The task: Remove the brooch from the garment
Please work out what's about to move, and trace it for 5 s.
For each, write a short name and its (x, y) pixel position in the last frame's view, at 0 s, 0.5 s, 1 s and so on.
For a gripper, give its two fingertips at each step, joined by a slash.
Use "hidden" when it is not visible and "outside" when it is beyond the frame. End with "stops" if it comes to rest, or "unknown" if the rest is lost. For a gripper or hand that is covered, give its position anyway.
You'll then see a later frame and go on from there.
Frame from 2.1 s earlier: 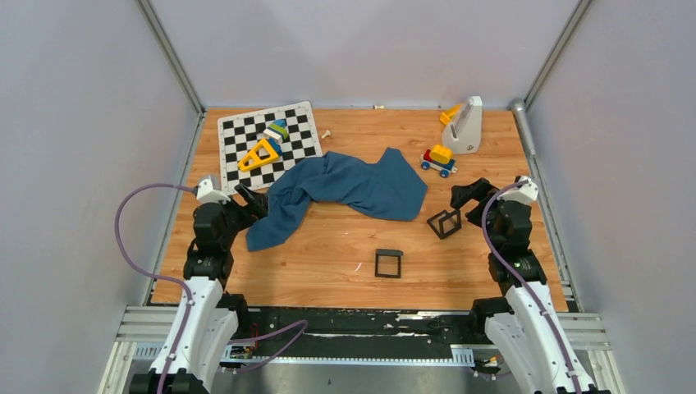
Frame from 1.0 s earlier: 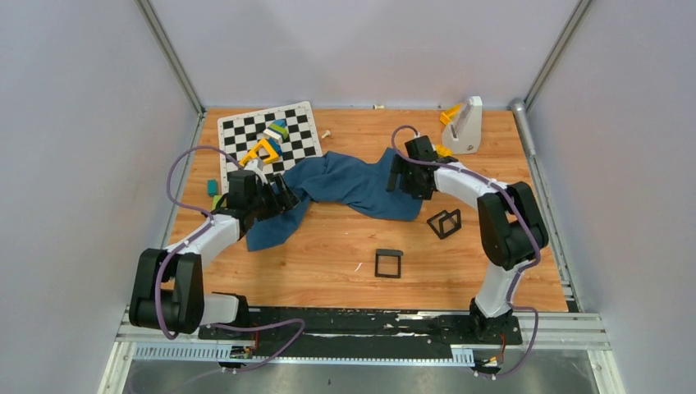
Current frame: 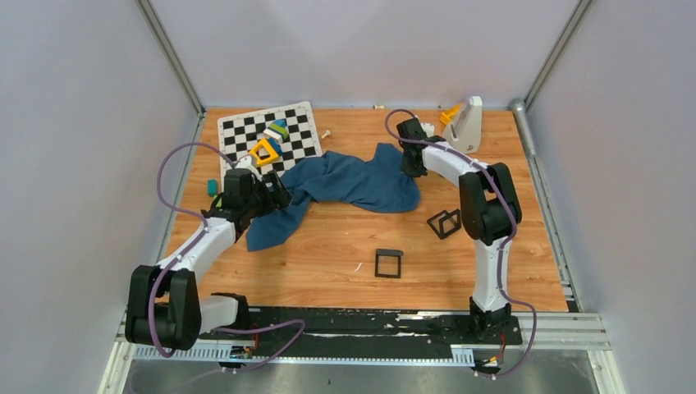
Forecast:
blue garment: (334, 189) (331, 188) (336, 189) (335, 190) (336, 191) (339, 185) (339, 183) (334, 191) (329, 200) (351, 197) (364, 175)
robot's left gripper: (268, 204)/(290, 195) (263, 177)/(287, 168) (275, 198)/(295, 191) (256, 206)/(278, 198) (247, 226)/(270, 216) (265, 221)/(265, 221) (238, 136)/(238, 136) (187, 121)/(187, 121) (206, 122)/(206, 122) (248, 144)/(248, 144) (242, 125)/(269, 114)
robot's right gripper: (411, 175)/(412, 175) (432, 147)/(433, 147) (434, 153)/(434, 153) (432, 155)/(433, 155) (431, 157)/(432, 157) (430, 156)/(431, 157) (456, 92)/(457, 93) (449, 99)/(450, 99) (429, 127)/(430, 128) (426, 131)/(427, 132) (443, 124)/(443, 124)

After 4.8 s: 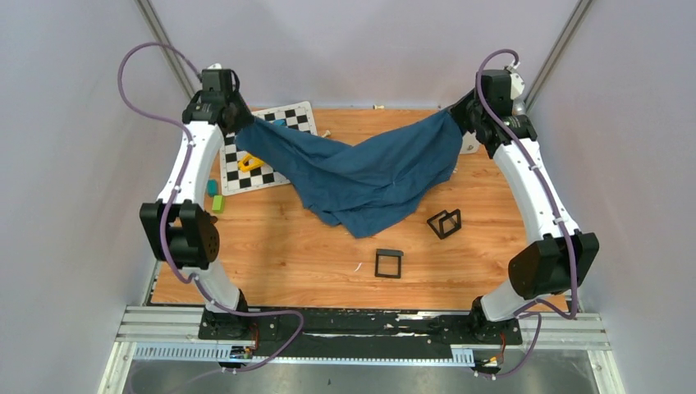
blue garment: (360, 172) (372, 182) (363, 179) (361, 178) (361, 178) (370, 182) (304, 178) (292, 191) (298, 209) stops
robot's left gripper: (241, 123)/(250, 118) (274, 179)/(301, 177) (306, 222)/(331, 221) (322, 223)/(342, 217) (340, 210)/(340, 210) (318, 170)/(318, 170) (229, 124)/(229, 124) (216, 115)/(216, 115) (313, 128)/(313, 128) (327, 134)/(328, 133) (298, 139)/(322, 134)
robot's right gripper: (451, 110)/(452, 111) (442, 139)/(443, 140) (441, 147)/(442, 148) (443, 146)/(443, 147) (443, 148)/(444, 149) (445, 146)/(446, 146) (387, 149)/(388, 149) (333, 225)/(333, 225) (345, 247)/(356, 244) (338, 225)/(356, 220) (320, 208)/(334, 206)

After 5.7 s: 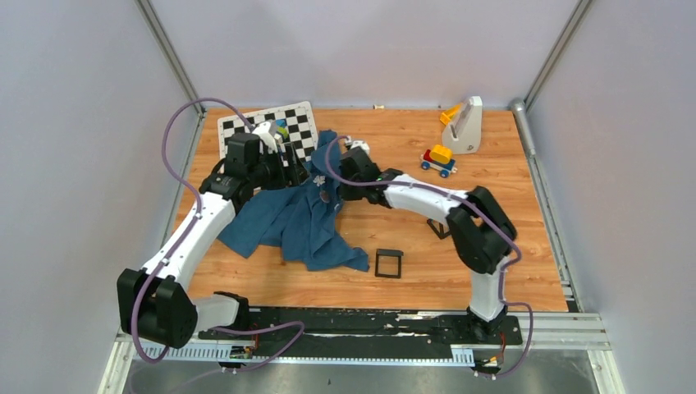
blue garment: (296, 214) (309, 215) (313, 216) (318, 218) (323, 223) (327, 227) stops
robot's left gripper: (288, 178)/(310, 175) (323, 192)/(339, 192) (325, 196)/(340, 200) (326, 197)/(341, 205) (325, 190)/(342, 197) (313, 185)/(326, 188) (321, 186)/(332, 190) (328, 193)/(334, 196) (329, 191)/(333, 193) (333, 189)/(337, 191) (337, 190)/(338, 191)
robot's right gripper: (342, 192)/(343, 192) (363, 193)/(364, 193) (376, 201)/(377, 201) (380, 192)/(381, 192) (365, 165)/(366, 165) (358, 165)/(358, 165) (354, 165)/(354, 165) (352, 166)/(353, 166) (352, 167)/(352, 166) stops

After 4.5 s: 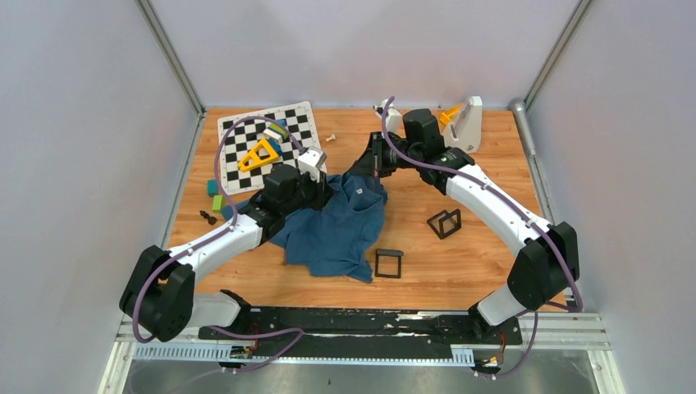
blue garment: (327, 227) (327, 227) (328, 226) (323, 227) (319, 229) (317, 232) (316, 235) stops
round white brooch: (332, 192) (333, 189) (334, 189) (329, 197) (328, 204) (332, 210) (335, 216) (336, 216) (339, 214) stops
robot's left gripper: (334, 189)/(336, 191) (338, 191)/(338, 191) (332, 187)/(332, 187) (329, 193)/(329, 193) (326, 212)/(326, 212) (327, 214)/(327, 214) (319, 214)/(332, 218) (331, 209)/(343, 219) (334, 205)/(344, 214) (338, 210)/(342, 214) (336, 213)/(339, 215)
robot's right gripper: (351, 171)/(352, 171) (351, 171)/(352, 171) (387, 177)/(388, 177) (366, 191)/(388, 190) (334, 209)/(355, 195) (337, 214)/(339, 211) (344, 210)/(345, 210) stops

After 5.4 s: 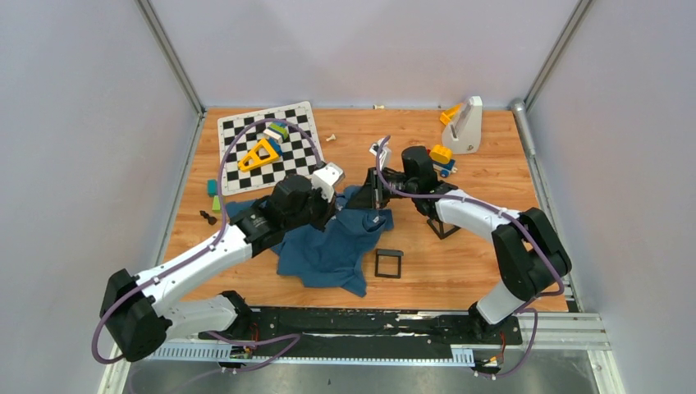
blue garment: (316, 238) (316, 238) (312, 236) (310, 237) (308, 242) (308, 242) (307, 241) (306, 241) (306, 241) (304, 239) (300, 226)
round white brooch: (337, 208) (330, 222) (318, 222) (322, 210) (325, 212) (327, 212) (326, 211) (321, 208) (315, 205) (306, 196) (288, 175)
robot's left gripper: (338, 210)/(338, 210) (326, 216)/(326, 216) (319, 214)/(319, 214) (325, 204)/(325, 204) (329, 205)/(329, 205) (331, 205)/(331, 205) (331, 204)/(331, 204) (328, 205)/(328, 205) (323, 205)/(323, 205) (305, 188)/(305, 188) (285, 163)/(285, 163)
robot's right gripper: (348, 204)/(349, 203) (345, 194)/(358, 191) (335, 212)/(353, 205) (339, 209)/(354, 209) (333, 211)/(340, 212) (330, 210)/(336, 211) (330, 211)/(332, 211) (329, 212)/(334, 212) (330, 215)/(337, 214) (326, 217)/(332, 215) (319, 204)/(335, 199)

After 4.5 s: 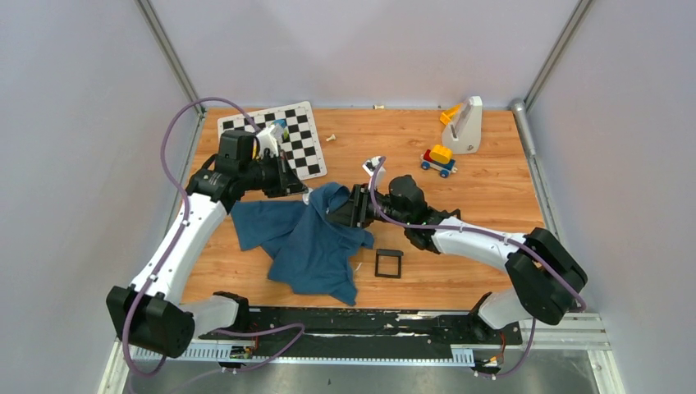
blue garment: (304, 239) (301, 226) stops
round white brooch: (307, 197) (288, 176) (292, 161) (297, 166) (323, 188) (332, 186) stops
robot's left gripper: (307, 189)/(307, 189) (286, 164)/(286, 164) (291, 152)/(291, 152) (297, 160)/(297, 160) (321, 183)/(321, 183) (327, 179)/(327, 179) stops
robot's right gripper: (326, 218)/(332, 216) (320, 205)/(335, 201) (308, 178)/(328, 169) (323, 195)/(337, 187) (347, 192)/(357, 184) (343, 191)/(348, 189) (337, 189)/(339, 187) (334, 187)/(336, 186) (334, 186)/(336, 185) (332, 187)/(333, 185) (329, 188)/(330, 187)

